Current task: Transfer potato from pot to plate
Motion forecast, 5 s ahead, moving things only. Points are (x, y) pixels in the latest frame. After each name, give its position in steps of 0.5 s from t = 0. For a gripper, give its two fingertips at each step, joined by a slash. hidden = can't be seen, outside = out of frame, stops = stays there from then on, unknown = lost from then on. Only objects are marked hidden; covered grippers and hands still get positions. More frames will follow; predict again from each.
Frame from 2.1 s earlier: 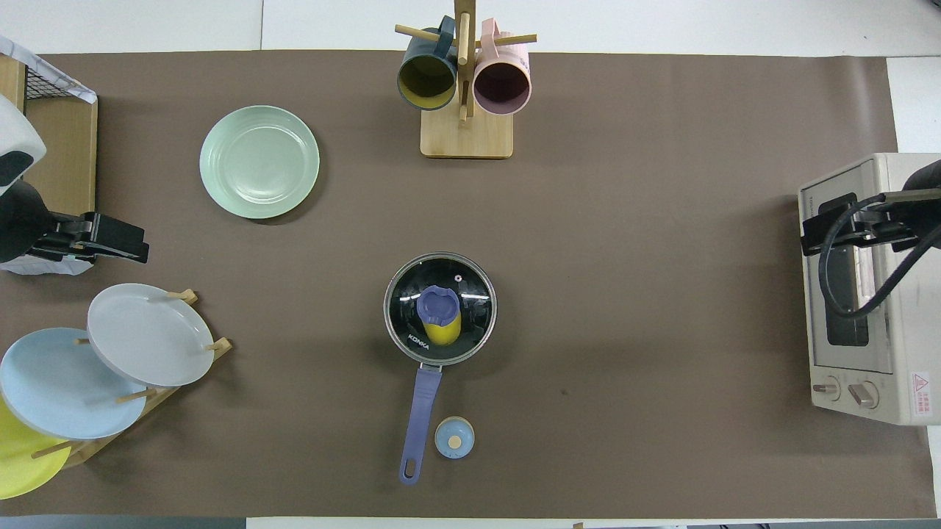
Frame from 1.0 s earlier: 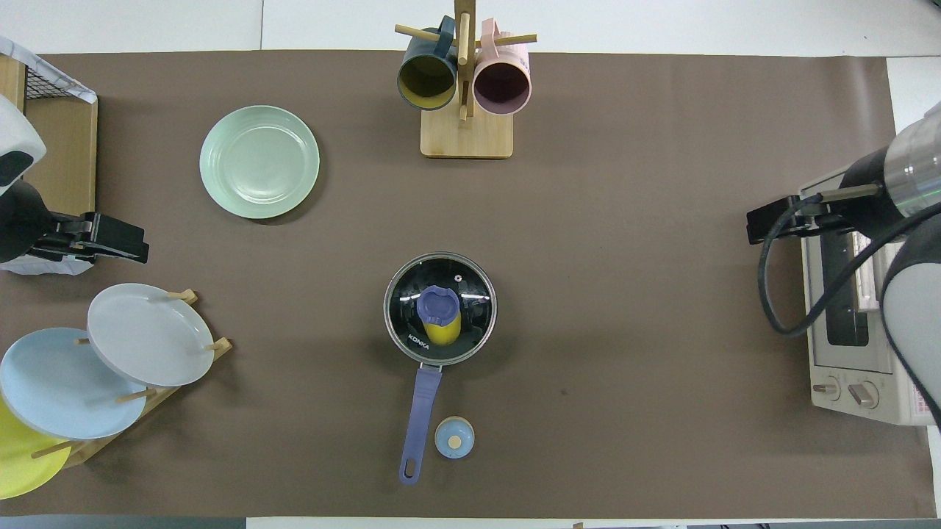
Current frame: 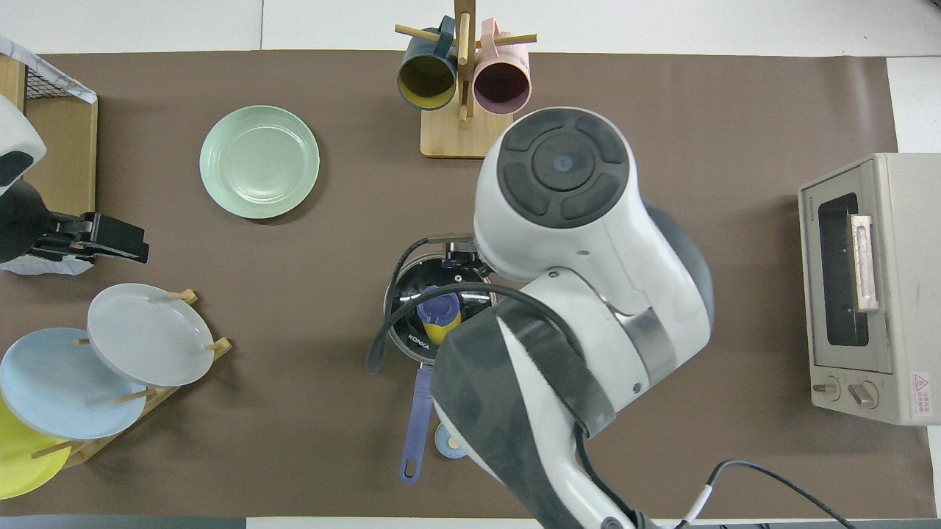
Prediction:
glass lid with blue knob: (440, 307) hidden hidden hidden hidden hidden hidden hidden hidden (602, 230) (706, 241)
robot's left gripper: (138, 251)/(58, 251) (138, 251)/(58, 251) (140, 252)/(60, 251) (141, 252)/(60, 251) (142, 252)/(61, 251) (146, 253)/(65, 251) (146, 253)/(66, 251) (146, 253)/(66, 251) (152, 252)/(71, 250) (247, 257)/(170, 261) (381, 290)/(313, 305)
robot's right gripper: (516, 263)/(446, 262) (466, 278)/(405, 283) (471, 287)/(413, 290) (477, 296)/(418, 300) (473, 302)/(414, 306) (473, 303)/(415, 306) (463, 302)/(423, 305) (462, 299)/(422, 302) (490, 266)/(448, 268) (648, 202)/(606, 211) (760, 229)/(723, 239)

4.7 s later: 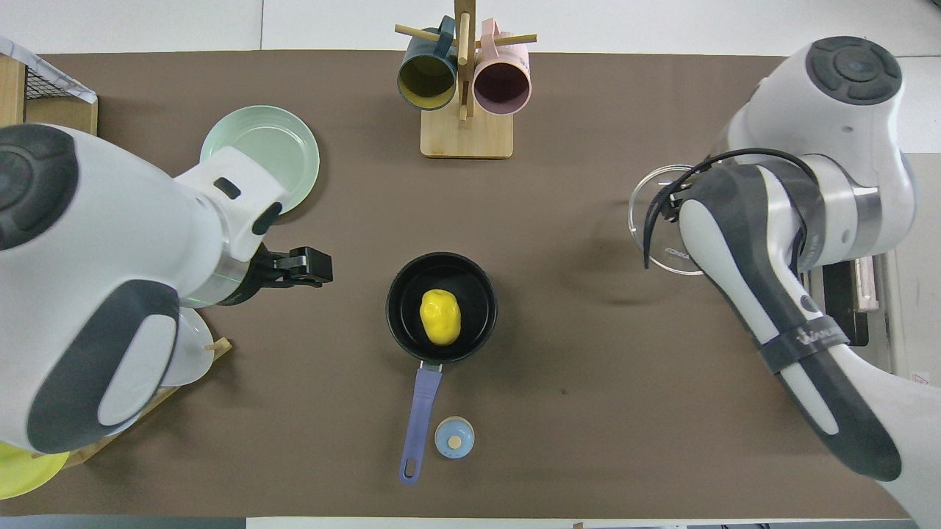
glass lid with blue knob: (685, 220) (722, 256) (716, 270) stops
yellow potato: (440, 316) (440, 316) (440, 316) hidden hidden hidden hidden hidden (398, 273) (276, 183) (255, 162)
robot's left gripper: (307, 274)/(232, 282) (412, 300)/(348, 316) (452, 299)/(396, 313) (461, 308)/(407, 318) (467, 317)/(414, 326) (467, 320)/(415, 328) (458, 321)/(425, 326) (457, 310)/(423, 315) (402, 259)/(364, 269) (279, 184)/(241, 187) (264, 167)/(232, 167)
robot's right gripper: (718, 204)/(678, 214) (754, 242)/(719, 253) (742, 259)/(707, 270) (744, 261)/(706, 273) (767, 232)/(713, 249) (834, 220)/(765, 234) (876, 233)/(799, 247) (867, 229)/(790, 241) (868, 228)/(791, 240) (901, 228)/(821, 237) (905, 232)/(823, 240)

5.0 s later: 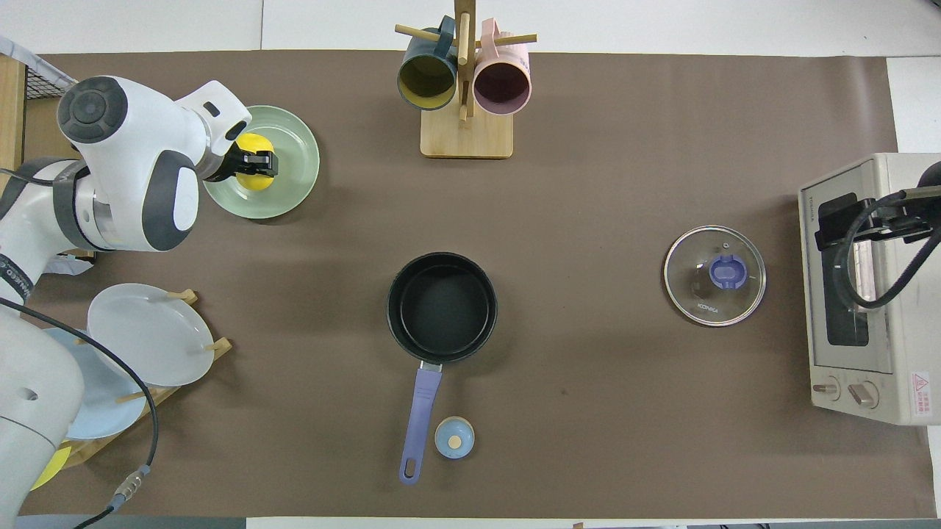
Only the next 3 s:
robot's left gripper: (266, 168)/(234, 168) (271, 171)/(240, 170) (248, 161)/(192, 160) (141, 186)/(65, 189) (124, 236)/(42, 238) (121, 241)/(36, 241) (119, 240)/(35, 241)

